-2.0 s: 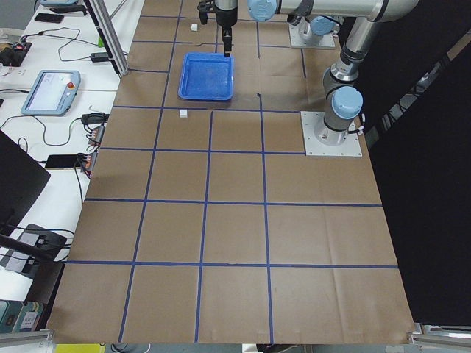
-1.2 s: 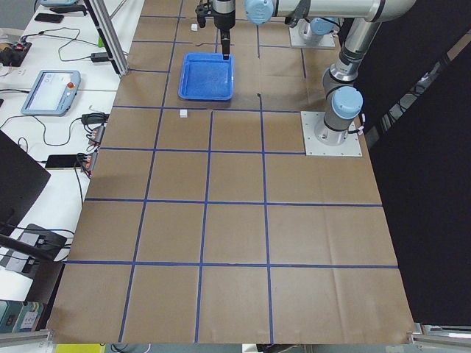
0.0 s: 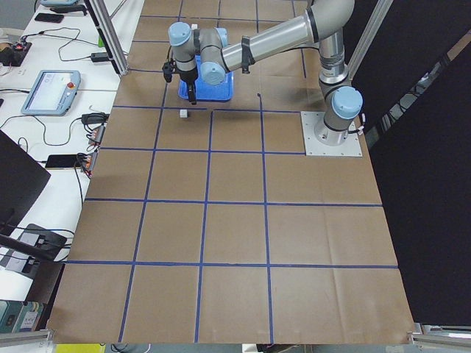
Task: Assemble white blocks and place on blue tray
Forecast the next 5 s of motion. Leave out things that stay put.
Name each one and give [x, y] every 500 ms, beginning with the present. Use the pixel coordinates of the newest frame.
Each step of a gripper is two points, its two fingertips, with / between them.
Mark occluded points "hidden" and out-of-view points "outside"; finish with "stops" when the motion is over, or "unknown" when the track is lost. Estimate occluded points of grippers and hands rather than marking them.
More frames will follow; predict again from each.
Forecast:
small white block: [183, 113] [183, 113] [183, 113] [187, 106] [192, 94] [197, 82] [202, 76] [205, 73] [208, 74] [209, 77] [210, 78]
robot's left gripper: [194, 103]/[194, 89] [184, 114]/[184, 99] [182, 120]/[183, 106] [184, 118]/[184, 111] [184, 114]/[184, 108] [194, 87]/[196, 82] [204, 76]/[209, 72] [203, 73]/[210, 72] [205, 75]/[211, 75] [207, 78]/[213, 78] [207, 79]/[214, 80]
robot's right gripper: outside outside outside outside [202, 0]/[187, 0] [205, 17]/[191, 16] [206, 25]/[192, 25] [205, 27]/[191, 27] [203, 27]/[191, 26] stops

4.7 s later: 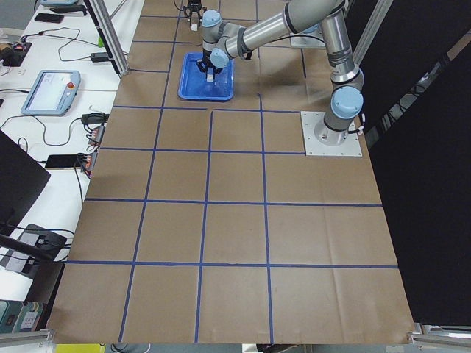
small white block: [194, 27] [193, 25] [192, 20] [194, 12] [196, 25] [199, 39] [205, 56] [208, 65] [210, 69] [211, 72] [211, 74]
robot's left gripper: [207, 78]/[214, 79] [203, 78]/[217, 79] [203, 73]/[218, 72] [214, 57]/[231, 54] [222, 45]/[242, 40] [222, 47]/[235, 36] [227, 47]/[229, 33] stops
robot's right gripper: [201, 27]/[192, 27] [198, 27]/[193, 27] [195, 20]/[190, 19] [198, 13]/[192, 12] [202, 22]/[196, 21] [203, 39]/[197, 38] [211, 58]/[204, 57] [213, 70]/[207, 69] [215, 72]/[209, 72] stops

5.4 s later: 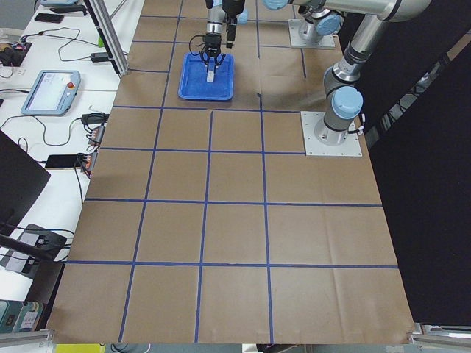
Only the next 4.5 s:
robot's right gripper: [215, 74]/[209, 73] [215, 74]/[208, 73] [216, 74]/[208, 73] [215, 74]/[207, 73] [217, 72]/[203, 70] [214, 62]/[201, 58] [213, 44]/[203, 38] [211, 21]/[206, 13] [219, 0]/outside outside

